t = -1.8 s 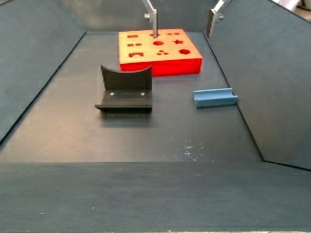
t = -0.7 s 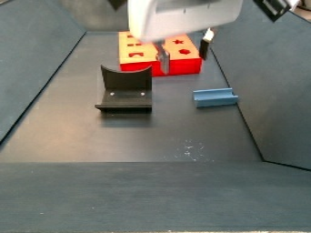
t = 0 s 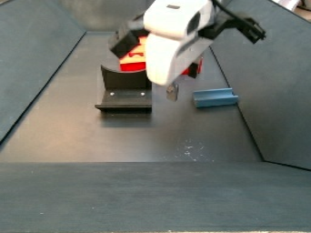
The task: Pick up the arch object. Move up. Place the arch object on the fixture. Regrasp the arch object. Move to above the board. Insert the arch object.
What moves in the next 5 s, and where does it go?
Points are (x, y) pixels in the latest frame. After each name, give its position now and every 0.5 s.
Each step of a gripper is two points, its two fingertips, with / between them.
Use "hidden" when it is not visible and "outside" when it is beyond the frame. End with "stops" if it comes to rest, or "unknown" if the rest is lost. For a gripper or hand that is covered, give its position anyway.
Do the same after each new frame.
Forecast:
blue arch object: (215, 98) (215, 98) (215, 98) (215, 98) (215, 98) (215, 98) (216, 100) (216, 101) (215, 99) (212, 97) (217, 83)
gripper: (173, 97)/(191, 78) (175, 102)/(190, 82) (194, 98)/(205, 79) (196, 103)/(208, 84) (201, 105)/(211, 86) (197, 108)/(208, 89) (200, 109)/(210, 89) (203, 102)/(208, 93) (202, 100)/(207, 91) (199, 96)/(204, 88) (204, 82)/(210, 74)

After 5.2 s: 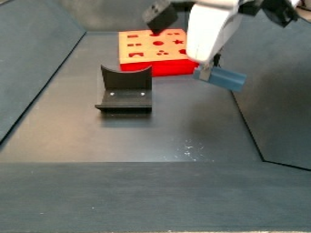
blue arch object: (220, 78) (225, 60) (231, 39) (206, 18) (182, 3) (159, 2) (137, 26) (126, 32) (125, 40) (127, 68) (126, 79)
gripper: (205, 78)/(210, 70) (209, 59)/(214, 53) (214, 37)/(219, 31) (190, 11)/(202, 8) outside outside (126, 21)/(145, 22) (114, 22)/(133, 22) (116, 26)/(134, 27) (117, 60)/(134, 59) (117, 76)/(132, 75)

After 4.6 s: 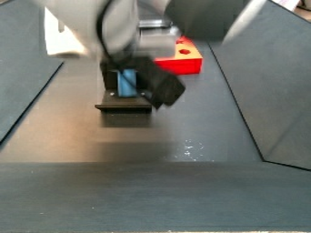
blue arch object: (127, 74) (125, 80) (124, 84) stops
gripper: (117, 65)/(133, 65) (117, 76)/(132, 75) (106, 73)/(141, 72) (100, 47)/(139, 47) (98, 24)/(139, 23) (102, 7)/(142, 5) (102, 9)/(143, 6) (102, 10)/(143, 7) (103, 8)/(145, 7) (102, 7)/(146, 5) (101, 7)/(145, 3)

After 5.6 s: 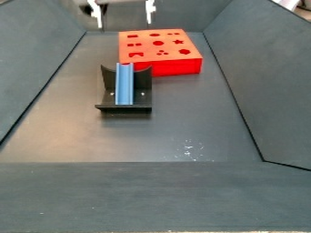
blue arch object: (124, 84) (124, 84) (124, 84) (128, 79) (136, 67) (144, 52) (151, 27) (158, 3) hidden hidden hidden
gripper: (107, 32)/(148, 28) (110, 58)/(148, 55) (112, 77)/(147, 74) (111, 80)/(145, 77) (126, 69)/(143, 68) (136, 47)/(154, 46) (143, 19)/(163, 18) outside outside outside outside

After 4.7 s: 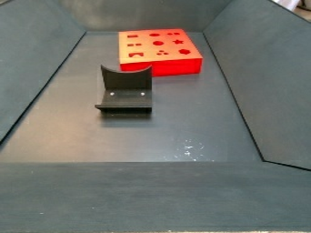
blue arch object: hidden hidden hidden hidden hidden hidden (138, 22) (137, 34) stops
gripper: outside outside outside outside outside outside (128, 21)/(143, 21) (129, 31)/(143, 31) stops

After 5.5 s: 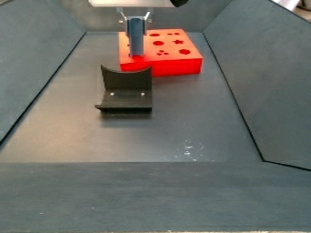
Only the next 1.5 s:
gripper: (129, 34)/(143, 33) (130, 35)/(143, 34) (130, 37)/(144, 37) (127, 39)/(141, 40)

